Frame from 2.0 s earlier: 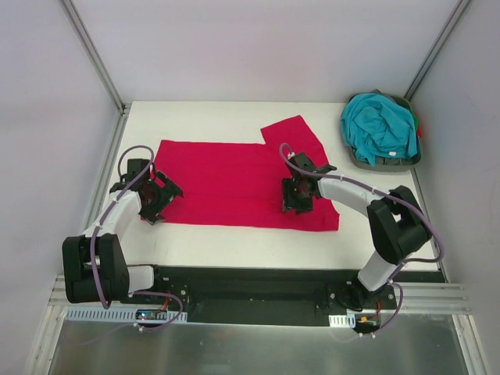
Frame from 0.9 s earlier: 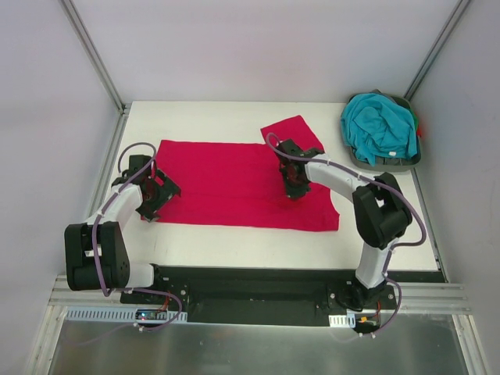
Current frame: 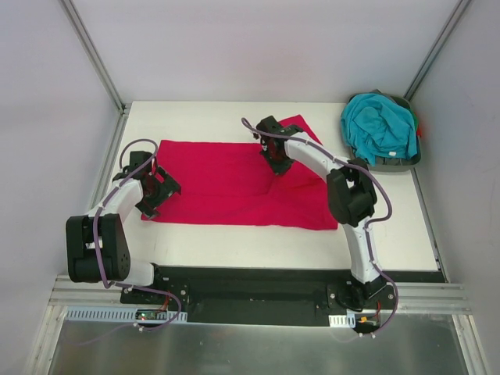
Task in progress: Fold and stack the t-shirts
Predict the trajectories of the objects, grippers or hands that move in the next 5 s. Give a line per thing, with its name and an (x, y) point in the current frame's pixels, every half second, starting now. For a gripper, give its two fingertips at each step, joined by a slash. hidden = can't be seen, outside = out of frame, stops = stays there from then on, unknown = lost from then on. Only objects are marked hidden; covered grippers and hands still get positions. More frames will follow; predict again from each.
red t-shirt: (246, 180) (246, 180) (246, 180) (249, 186) (257, 202) (265, 209) stops
robot's left gripper: (159, 212)/(178, 193) (159, 211)/(178, 192) (164, 192)/(182, 173) (170, 202)/(188, 183) (175, 225)/(193, 207) (183, 228)/(203, 212) (170, 215)/(192, 197) (163, 165)/(182, 149) (163, 167)/(182, 155) (165, 173)/(180, 162) (169, 171)/(179, 164)
robot's right gripper: (282, 174)/(282, 174) (269, 180)/(285, 169) (288, 190)/(311, 187) (292, 209)/(315, 208) (304, 223)/(328, 224) (313, 232)/(338, 235) (315, 209)/(341, 212) (296, 130)/(320, 132) (307, 129)/(329, 132) (303, 137)/(321, 139) (312, 141)/(317, 142)

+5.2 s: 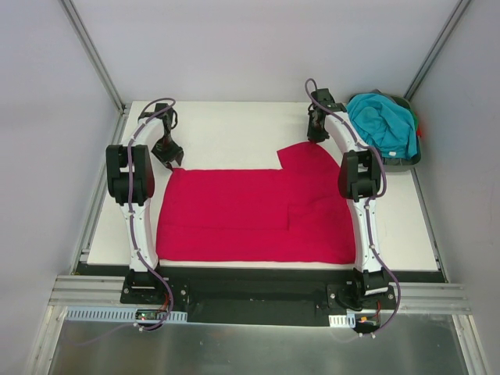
red t-shirt: (266, 211) (265, 212) (263, 213) (262, 215) (260, 222) (260, 226) stops
robot's left gripper: (171, 170)/(177, 166) (173, 169)/(174, 168) (170, 172)/(170, 172) (171, 186)/(171, 186) (165, 197)/(165, 197) (157, 207)/(158, 206) (156, 212)/(156, 212) (157, 221)/(157, 221) (146, 231)/(164, 218) (164, 213)/(187, 198) (172, 223)/(196, 209)
robot's right gripper: (313, 142)/(315, 142) (314, 143)/(314, 143) (316, 138)/(316, 138) (318, 166)/(318, 166) (328, 185)/(328, 185) (335, 197)/(335, 197) (341, 208)/(341, 208) (345, 224)/(345, 224) (347, 238)/(367, 240) (307, 215)/(331, 218) (332, 251)/(359, 259)

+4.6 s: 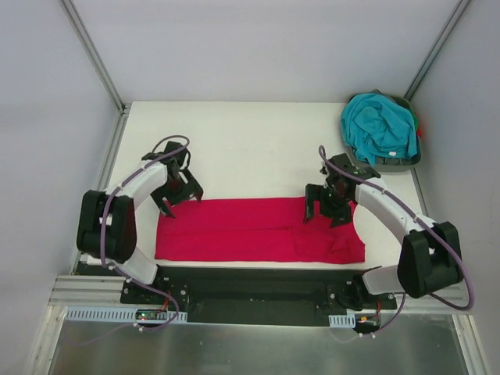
red t-shirt: (259, 230) (259, 230) (252, 228) (252, 222) (246, 207) (240, 191) (241, 192) (252, 188) (264, 176) (270, 169) (270, 169)
robot's left gripper: (174, 216)/(197, 201) (170, 222)/(193, 209) (164, 222)/(187, 208) (160, 223)/(183, 209) (168, 222)/(191, 208) (177, 226)/(202, 214) (182, 235)/(207, 224) (209, 236)/(234, 225) (230, 218)/(255, 208) (205, 237)/(228, 230) (213, 233)/(225, 229)
robot's right gripper: (306, 222)/(330, 225) (335, 245)/(363, 254) (302, 220)/(324, 229) (305, 222)/(329, 230) (285, 151)/(304, 157) (286, 135)/(307, 140) (240, 193)/(262, 190) (261, 176)/(282, 179) (272, 151)/(292, 152) (272, 235)/(290, 221) (269, 244)/(284, 234)

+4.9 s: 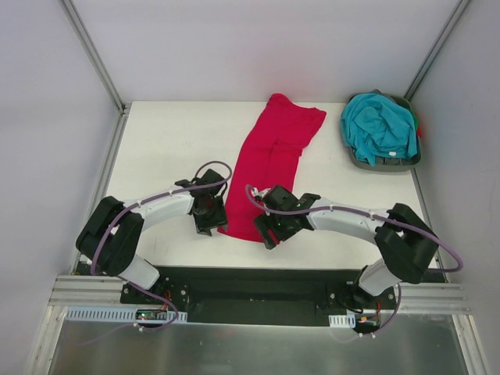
red t-shirt: (270, 169) (271, 170) (277, 195) (277, 205) (278, 203) (281, 189) (282, 181) stops
robot's left gripper: (212, 233)/(225, 229) (221, 230)/(221, 230) (226, 253)/(227, 253) (220, 259)/(221, 259) (218, 234)/(218, 234) (242, 184)/(242, 184) (256, 171)/(256, 171) (255, 168)/(256, 168) (247, 171)/(270, 167) (227, 194)/(251, 190) (231, 206)/(243, 203)
robot's right gripper: (267, 246)/(285, 234) (276, 242)/(278, 241) (287, 275)/(287, 275) (279, 293)/(280, 292) (272, 276)/(273, 276) (292, 227)/(292, 227) (301, 213)/(301, 213) (302, 203)/(302, 203) (298, 194)/(319, 197) (292, 210)/(312, 206) (279, 237)/(294, 221)

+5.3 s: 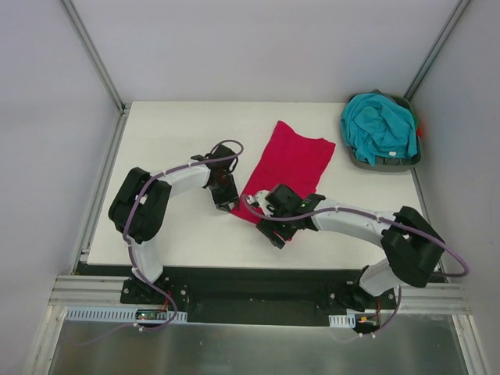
red t-shirt: (283, 179) (284, 180) (266, 205) (247, 231) (247, 231) (253, 227) (259, 225) (263, 226) stops
robot's left gripper: (232, 210)/(239, 208) (235, 210)/(236, 210) (219, 219)/(219, 219) (186, 211)/(187, 211) (195, 197)/(196, 197) (227, 182)/(228, 182) (254, 176)/(255, 176) (265, 186)/(266, 186) (254, 182)/(280, 180) (238, 207)/(263, 205) (232, 227)/(256, 220)
robot's right gripper: (274, 243)/(285, 228) (281, 238)/(286, 232) (264, 255)/(264, 255) (210, 268)/(211, 268) (224, 256)/(224, 256) (260, 239)/(260, 239) (286, 231)/(286, 231) (292, 237)/(293, 237) (295, 236)/(317, 235) (272, 237)/(291, 238) (273, 223)/(291, 226)

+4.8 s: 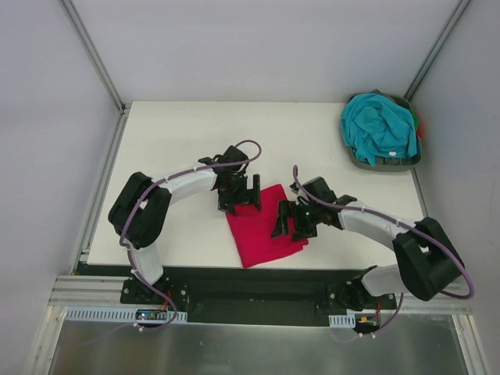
red t-shirt: (265, 226) (263, 228) (262, 228) (260, 227) (242, 203) (221, 175) (178, 139) (159, 124) (156, 121) stops
robot's left gripper: (237, 213)/(261, 210) (238, 237)/(262, 232) (223, 207)/(248, 202) (227, 220)/(237, 218) (232, 212)/(233, 212) (198, 163)/(199, 163) (152, 121)/(153, 121) (141, 109)/(142, 109) (126, 105)/(148, 98) (157, 97)/(183, 92) (190, 169)/(217, 166)
robot's right gripper: (272, 236)/(292, 238) (272, 203)/(291, 201) (312, 198)/(337, 199) (328, 210)/(352, 216) (327, 213)/(351, 220) (334, 207)/(360, 213) (343, 204)/(371, 211) (348, 205)/(376, 212) (352, 208)/(381, 216) (352, 207)/(380, 216) (344, 208)/(371, 216)

